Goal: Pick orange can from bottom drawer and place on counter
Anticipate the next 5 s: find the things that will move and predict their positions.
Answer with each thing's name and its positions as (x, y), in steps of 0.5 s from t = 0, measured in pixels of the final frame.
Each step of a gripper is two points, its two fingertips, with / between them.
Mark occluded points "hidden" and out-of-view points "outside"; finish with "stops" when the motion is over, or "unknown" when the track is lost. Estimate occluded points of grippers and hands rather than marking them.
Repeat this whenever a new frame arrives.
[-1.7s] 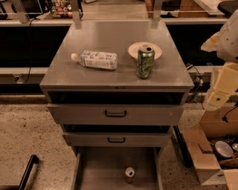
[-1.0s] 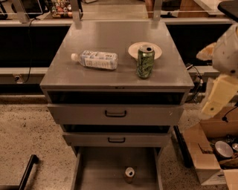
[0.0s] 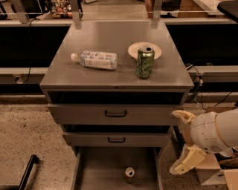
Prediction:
robot gripper: (172, 113)/(171, 172) (168, 119)/(165, 177) (167, 128)/(163, 181) (168, 137)/(163, 186) (169, 145)/(164, 189) (166, 146)/(159, 187) (163, 146)/(154, 185) (158, 147)/(149, 184) (150, 151)/(143, 186) (142, 155)/(137, 189) (138, 157)/(133, 189)

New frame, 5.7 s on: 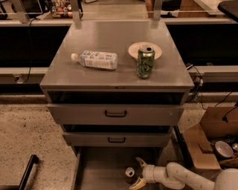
orange can: (129, 175) (130, 175) (130, 174) (129, 169) (131, 161) (133, 150) (134, 147) (135, 145) (137, 143) (139, 134) (144, 109)
robot gripper: (136, 158)/(130, 189) (133, 162)/(128, 184) (130, 166)/(126, 180) (130, 161)/(126, 175) (131, 151)/(127, 166) (133, 140)/(130, 156) (133, 137)/(131, 152) (133, 135)/(132, 151) (134, 132)/(135, 151) (135, 122)/(137, 143) (138, 95)/(142, 118)

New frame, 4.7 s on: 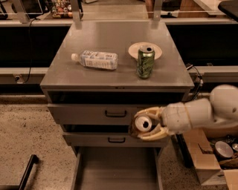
orange can: (141, 127) (144, 107) (141, 103) (149, 97) (156, 83) (162, 67) (169, 50) (178, 45) (179, 55) (179, 63) (176, 68)
robot gripper: (135, 115)/(138, 137) (138, 93)/(142, 116) (136, 88)/(140, 111) (144, 81)/(146, 103) (152, 67)/(153, 85) (159, 52)/(158, 67) (167, 37)/(165, 49) (176, 33)/(174, 45) (177, 43)/(175, 54) (177, 52)/(174, 63) (174, 59)/(169, 73)

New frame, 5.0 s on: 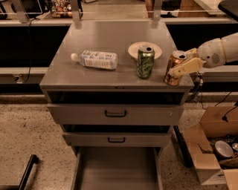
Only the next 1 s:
robot gripper: (174, 59)/(169, 73) (174, 53)/(171, 74) (175, 47)/(174, 76)

